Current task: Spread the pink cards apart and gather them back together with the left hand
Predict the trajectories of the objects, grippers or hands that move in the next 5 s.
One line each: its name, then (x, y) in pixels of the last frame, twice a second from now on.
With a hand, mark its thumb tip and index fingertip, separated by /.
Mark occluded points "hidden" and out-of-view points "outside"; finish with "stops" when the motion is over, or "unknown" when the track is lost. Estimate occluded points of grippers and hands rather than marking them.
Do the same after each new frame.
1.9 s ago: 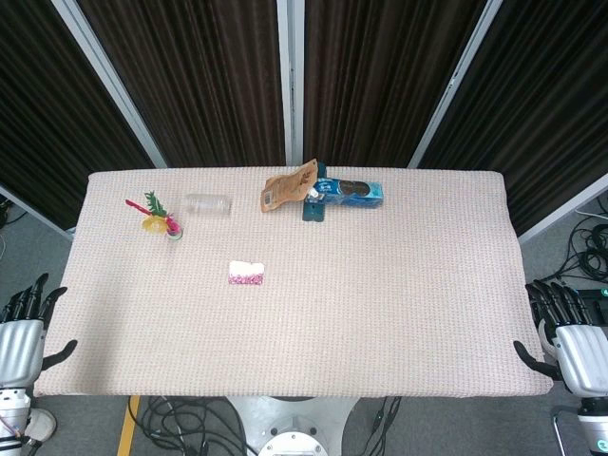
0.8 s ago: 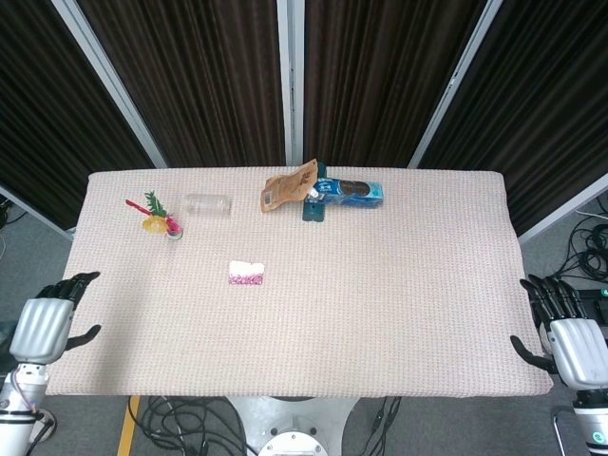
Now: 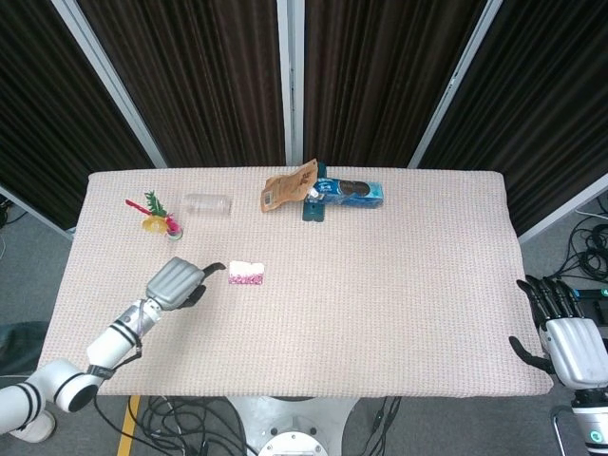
pink patterned card: (246, 273) (246, 273) (246, 273) (245, 283) (242, 301) stops
pink patterned card: hidden hidden hidden (246, 274) (246, 274) (246, 274) (246, 274) (230, 277) (203, 283) stops
left hand: (204, 287)/(225, 267) (227, 288)/(246, 270) (229, 283)/(245, 269) (228, 294)/(244, 278) (226, 310)/(244, 295) (230, 300)/(248, 279) (238, 294)/(256, 275) (227, 295)/(243, 278) (201, 298)/(217, 279) (216, 284)/(230, 257) (231, 290)/(241, 256)

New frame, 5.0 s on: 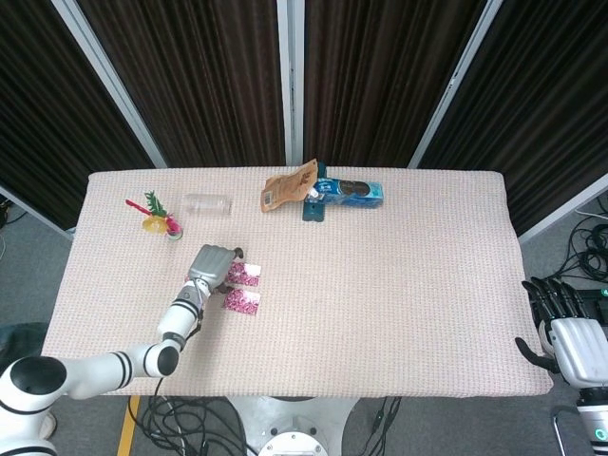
pink patterned card: (243, 274) (243, 274) (243, 274) (243, 274) (242, 275) (242, 272) (240, 286) (242, 298) stops
left hand: (231, 290)/(241, 256) (233, 289)/(245, 257) (235, 289)/(247, 258) (236, 289)/(248, 259) (235, 289)/(245, 262) (233, 286)/(243, 258) (229, 300)/(239, 271) (233, 312)/(241, 284) (234, 316)/(242, 287) (233, 315)/(241, 287) (236, 316)/(247, 284)

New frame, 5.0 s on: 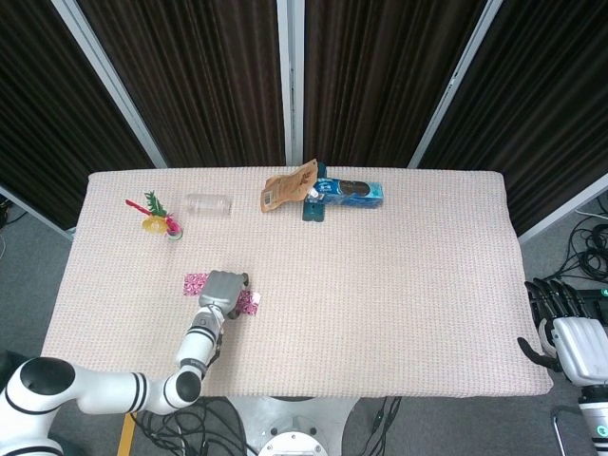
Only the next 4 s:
pink patterned card: (201, 284) (201, 284) (201, 284) (201, 284) (206, 283) (232, 294) (244, 301) stops
left hand: (236, 316)/(247, 284) (200, 301)/(207, 267) (196, 303)/(200, 271) (196, 301)/(200, 272) (199, 299)/(204, 271) (221, 309)/(230, 281) (233, 315)/(243, 287) stops

